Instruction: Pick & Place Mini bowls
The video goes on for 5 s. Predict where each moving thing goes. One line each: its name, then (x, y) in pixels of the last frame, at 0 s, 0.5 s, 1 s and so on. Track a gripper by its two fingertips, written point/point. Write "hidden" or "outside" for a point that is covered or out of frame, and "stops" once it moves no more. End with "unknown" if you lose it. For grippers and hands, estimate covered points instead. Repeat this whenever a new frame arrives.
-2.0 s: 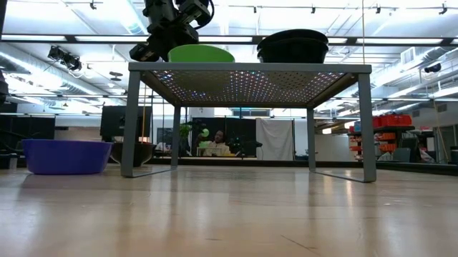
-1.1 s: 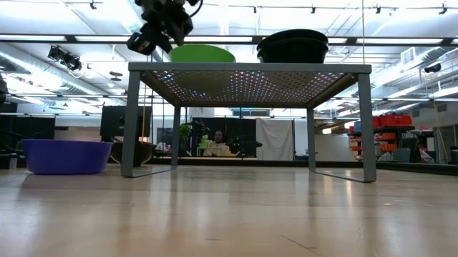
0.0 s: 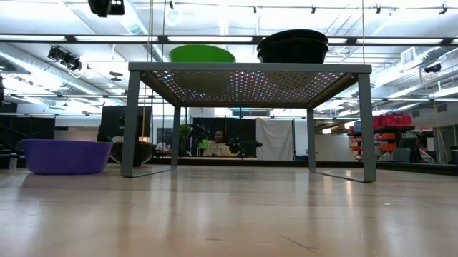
purple bowl: (67, 156) (67, 156) (67, 156) (67, 156) (67, 156) (67, 156) (67, 156) (67, 156) (67, 156) (67, 154) (66, 144)
robot's left gripper: (101, 16)/(97, 2) (85, 11)/outside (85, 17)/outside (83, 45)/(69, 32) (59, 91)/(39, 86) (61, 118)/(42, 120) (54, 136)/(33, 140) (47, 145)/(25, 150) (51, 147)/(35, 150) (46, 149)/(41, 149) (38, 149)/(37, 149)

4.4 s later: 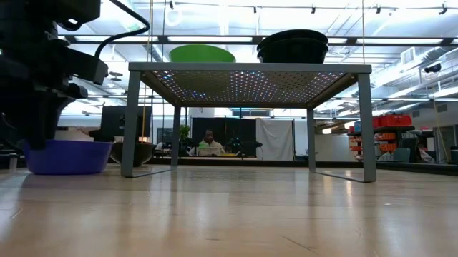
purple bowl: (67, 156) (66, 146) (65, 136) (76, 93) (110, 36) (141, 17) (165, 19) (179, 20) (193, 21) (208, 21) (203, 33)
robot's left gripper: (47, 148)/(41, 149) (38, 149)/(37, 149) (41, 136)/(40, 136) (64, 74)/(63, 74) (98, 5)/(98, 5) outside outside outside outside outside (192, 26)/(192, 26)

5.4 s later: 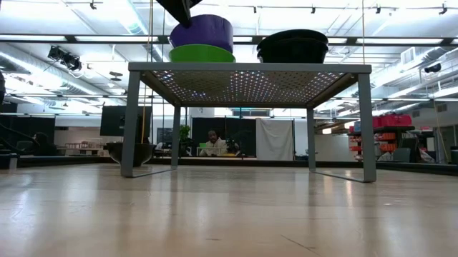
robot's left gripper: (189, 27)/(188, 27) (190, 29)/(188, 28) (193, 30)/(188, 27) (195, 18)/(188, 10) outside (197, 10)/(197, 10) (189, 16)/(189, 16) outside outside outside outside

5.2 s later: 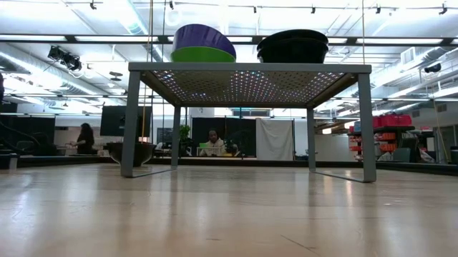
robot's left gripper: outside outside outside outside outside (222, 4)/(222, 4) (209, 17)/(209, 17) (200, 17)/(200, 17) (193, 23)/(193, 23) (187, 28)/(187, 28) (182, 33)/(182, 33)

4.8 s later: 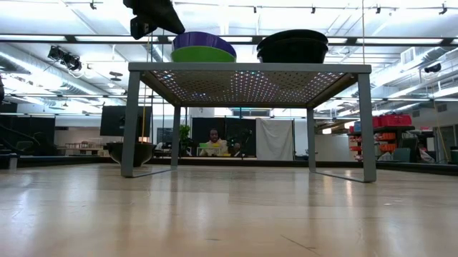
robot's left gripper: (183, 32)/(183, 32) (182, 32)/(182, 32) (192, 31)/(192, 31) (191, 35)/(191, 35) (190, 22)/(190, 22) (160, 39)/(160, 39) (153, 61)/(153, 61) (150, 77)/(150, 77) (134, 59)/(134, 59) (45, 18)/(45, 17) outside

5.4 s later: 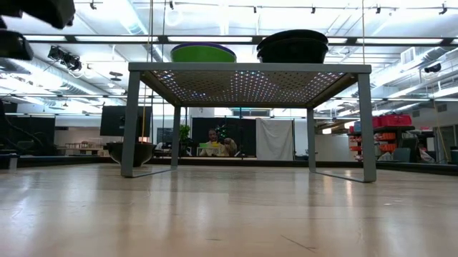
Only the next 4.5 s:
light blue bowl: hidden hidden hidden hidden hidden (2, 138) (2, 100) (10, 43) (79, 4) (140, 0)

